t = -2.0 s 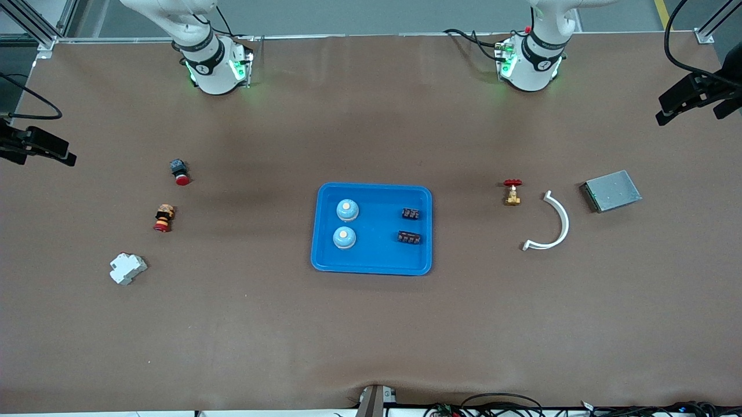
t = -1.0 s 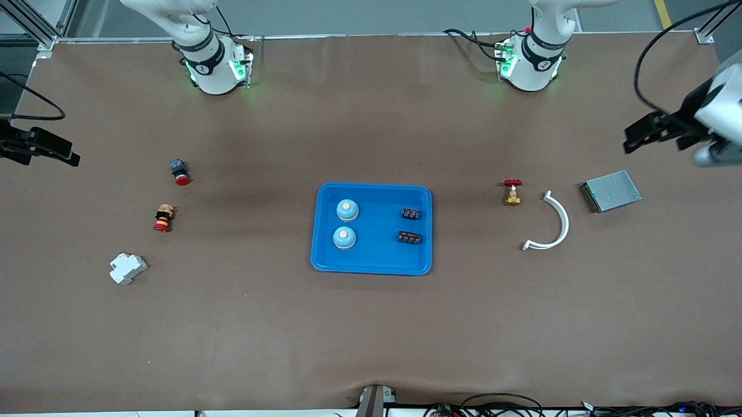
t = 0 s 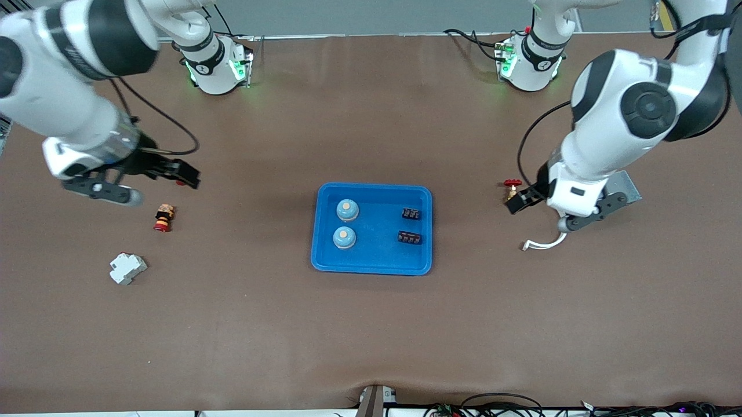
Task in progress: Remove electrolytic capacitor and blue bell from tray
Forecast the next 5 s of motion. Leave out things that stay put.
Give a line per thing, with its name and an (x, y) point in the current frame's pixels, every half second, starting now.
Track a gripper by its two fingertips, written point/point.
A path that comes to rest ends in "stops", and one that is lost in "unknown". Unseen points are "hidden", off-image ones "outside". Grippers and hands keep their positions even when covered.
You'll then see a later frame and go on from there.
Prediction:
blue bell: (347, 210) (347, 210) (347, 210) (347, 210) (347, 210) (347, 210) (347, 210) (347, 210) (335, 213) (283, 215) (231, 218)
black electrolytic capacitor: (410, 214) (410, 214) (410, 214) (410, 214) (410, 214) (410, 214) (410, 216) (418, 226) (457, 236) (508, 245) (558, 253)
robot's left gripper: (512, 211)/(545, 194) (455, 231)/(478, 208) (420, 236)/(434, 210) (416, 232)/(422, 211) (412, 226)/(416, 205) (412, 218)/(416, 200) (413, 216)/(415, 206) (416, 229)/(418, 219) (460, 240)/(463, 229) (511, 249)/(516, 238) (555, 251)/(561, 241)
robot's right gripper: (162, 176)/(199, 185) (234, 180)/(266, 192) (284, 191)/(312, 205) (311, 198)/(337, 212) (324, 205)/(350, 220) (329, 206)/(354, 220) (334, 204)/(359, 217) (340, 208)/(357, 217) (337, 207)/(355, 217) (292, 214)/(314, 220) (222, 217)/(245, 218)

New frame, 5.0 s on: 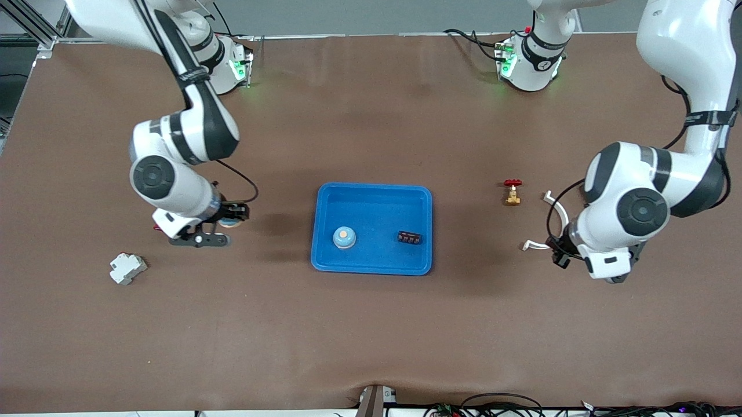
blue bell: (228, 218) (206, 218) (183, 219) (189, 224) (193, 225) (194, 225) hidden hidden (194, 225) stops
black electrolytic capacitor: (560, 254) (558, 245) (556, 236) (542, 226) (537, 223) (535, 220) hidden hidden (534, 220) stops
robot's left gripper: (557, 251)/(563, 241) (570, 247)/(576, 237) (555, 232)/(561, 223) (542, 222)/(548, 213) (539, 226)/(550, 211) (529, 253)/(543, 223) (478, 259)/(488, 227) (418, 252)/(423, 222) (405, 245)/(408, 221) (406, 243)/(409, 223) (408, 240)/(410, 229)
robot's right gripper: (219, 217)/(243, 217) (181, 208)/(204, 206) (166, 217)/(188, 213) (180, 226)/(200, 222) (183, 228)/(203, 224) (178, 229)/(207, 224) (187, 226)/(219, 224) (249, 218)/(280, 223) (293, 225)/(323, 233) (316, 232)/(344, 243) (326, 231)/(354, 242)

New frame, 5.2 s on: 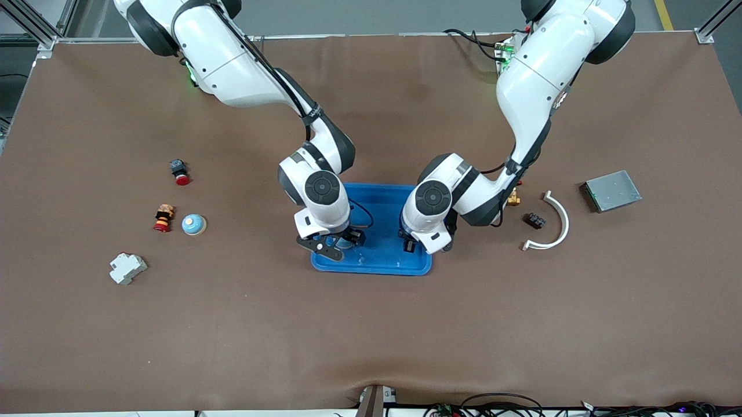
blue bell: (343, 237) (343, 237) (341, 242) (305, 247) (268, 253) (219, 260) (195, 263) (179, 265) stops
black electrolytic capacitor: (409, 237) (413, 243) (452, 237) (468, 225) (482, 213) stops
robot's left gripper: (408, 240)/(410, 229) (413, 247)/(415, 237) (455, 234)/(458, 222) (489, 221)/(492, 210) (480, 211)/(483, 201) (485, 213)/(488, 201) (486, 236)/(493, 206) (516, 259)/(522, 223) (549, 267)/(562, 231) (619, 239)/(647, 209) (642, 200)/(681, 178)
robot's right gripper: (327, 231)/(354, 242) (331, 232)/(357, 243) (334, 237)/(353, 246) (311, 241)/(331, 249) (256, 250)/(279, 254) (208, 261)/(230, 260) (184, 264)/(205, 260) (168, 267)/(189, 262) stops

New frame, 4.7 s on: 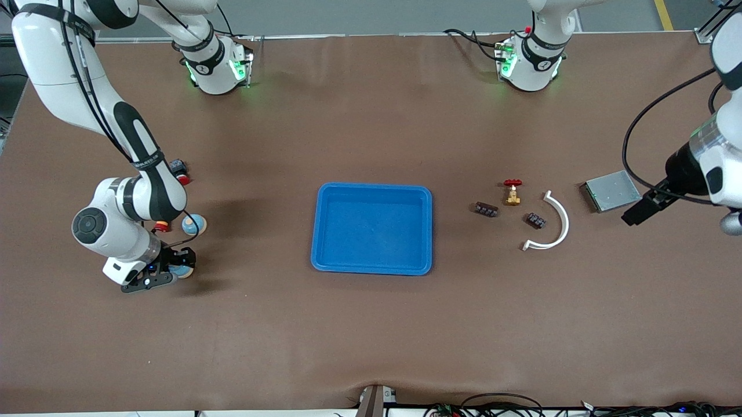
robot's left gripper: (628, 221)/(662, 194) (665, 178)/(710, 163) (660, 157)/(708, 146) (650, 149)/(699, 140) (647, 148)/(697, 141) (647, 148)/(697, 141) (646, 145)/(697, 140) (648, 136)/(700, 131) (648, 137)/(700, 132) (652, 137)/(704, 132) (654, 137)/(706, 131)
robot's right gripper: (171, 270)/(191, 265) (171, 271)/(192, 266) (170, 271)/(191, 266) (165, 271)/(195, 264) (140, 259)/(174, 253) (110, 230)/(147, 226) (85, 201)/(127, 201) (75, 187)/(118, 188) (49, 179)/(92, 182) (43, 179)/(86, 181) (35, 179)/(80, 180)

